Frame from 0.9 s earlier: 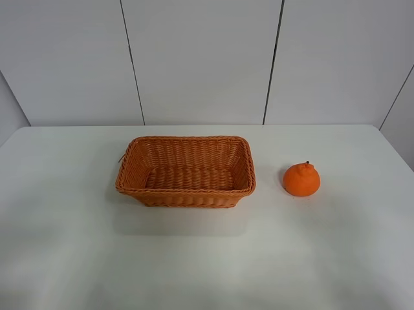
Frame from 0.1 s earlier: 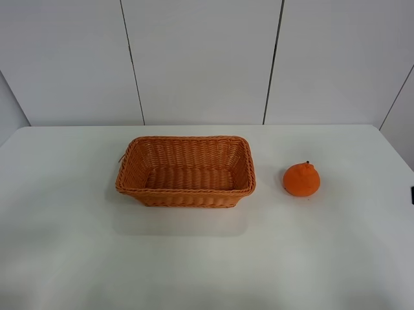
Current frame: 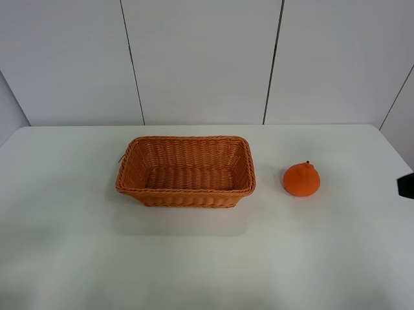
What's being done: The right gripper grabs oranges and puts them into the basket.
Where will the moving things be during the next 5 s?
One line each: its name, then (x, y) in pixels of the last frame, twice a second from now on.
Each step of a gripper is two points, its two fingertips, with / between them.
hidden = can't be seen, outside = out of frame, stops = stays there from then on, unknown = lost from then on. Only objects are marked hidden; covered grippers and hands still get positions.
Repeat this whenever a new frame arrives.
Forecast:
orange with stem: (301, 180) (301, 180) (301, 180) (301, 180) (301, 180) (310, 139) (274, 118) (215, 142) (190, 171) (191, 175) (190, 175)
black robot gripper: (399, 192)/(413, 192) (326, 151)/(372, 151) (291, 148)/(331, 146) (287, 172)/(325, 170) (289, 186)/(320, 180) (302, 144)/(327, 135) (269, 122)/(290, 111) (211, 146)/(227, 133) (180, 177)/(203, 161) (177, 150)/(213, 135) (220, 109)/(258, 101)

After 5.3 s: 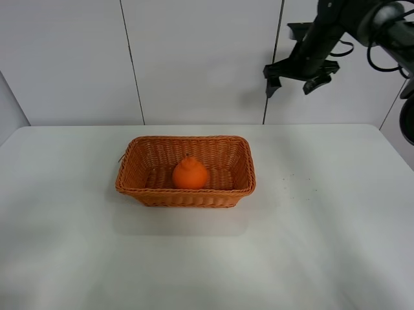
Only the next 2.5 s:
black robot gripper: (268, 98)/(306, 94) (303, 103)/(342, 102) (352, 174)/(379, 174) (399, 242)/(413, 242) outside outside

